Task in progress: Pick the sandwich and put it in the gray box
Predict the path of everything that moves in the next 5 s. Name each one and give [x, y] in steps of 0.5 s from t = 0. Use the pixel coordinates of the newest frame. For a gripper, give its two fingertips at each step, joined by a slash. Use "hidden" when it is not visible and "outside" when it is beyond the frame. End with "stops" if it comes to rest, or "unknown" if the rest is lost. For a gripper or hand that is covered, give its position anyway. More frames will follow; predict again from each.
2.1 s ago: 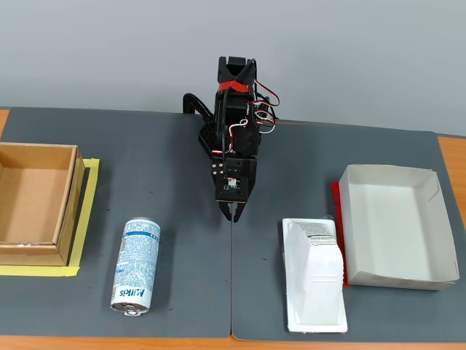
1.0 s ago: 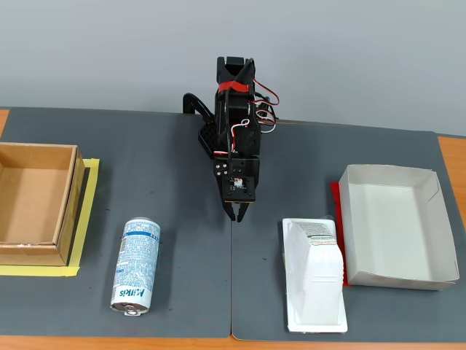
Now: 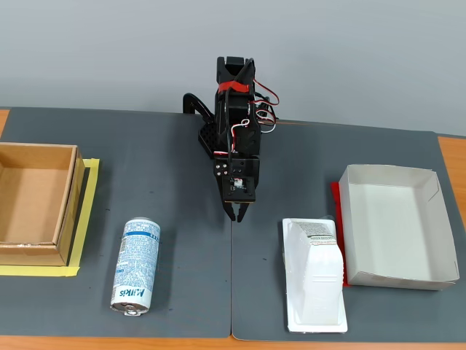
gripper: [237, 222]/[237, 222] [250, 216]/[250, 216] [292, 219]/[292, 219] [327, 233]/[327, 233] [334, 238]/[334, 238] [338, 236]/[338, 236] [339, 237]/[317, 245] [339, 237]/[317, 246] [336, 236]/[309, 248] [336, 239]/[310, 252] [333, 243]/[307, 255]

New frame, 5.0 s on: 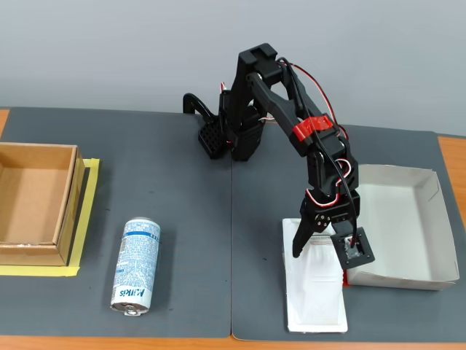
sandwich in white plastic pack: [315, 275] [320, 275] [325, 275] [334, 273] [360, 257] [410, 233] [432, 215] [434, 217] [420, 229] [407, 239] [407, 239]
gripper: [333, 243]/[307, 255] [332, 248]/[318, 255] [331, 249]/[325, 252] [336, 240]/[329, 243] [352, 219]/[345, 223] [404, 195]/[399, 200] [430, 184]/[427, 190] [431, 187]/[428, 193] [432, 188]/[423, 203] [431, 187]/[417, 211] [426, 199]/[419, 208]

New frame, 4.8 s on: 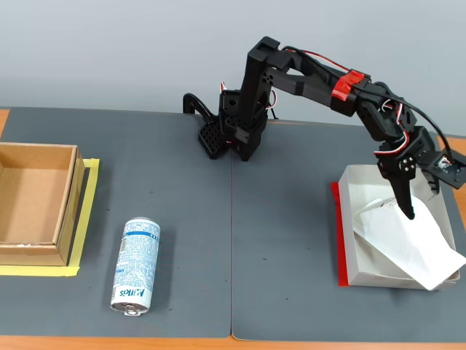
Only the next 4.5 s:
gripper: [429, 195]/[417, 212] [398, 205]/[398, 205] [316, 215]/[316, 215] [254, 216]/[254, 216] [246, 217]/[246, 217] [239, 220]/[239, 220] stops

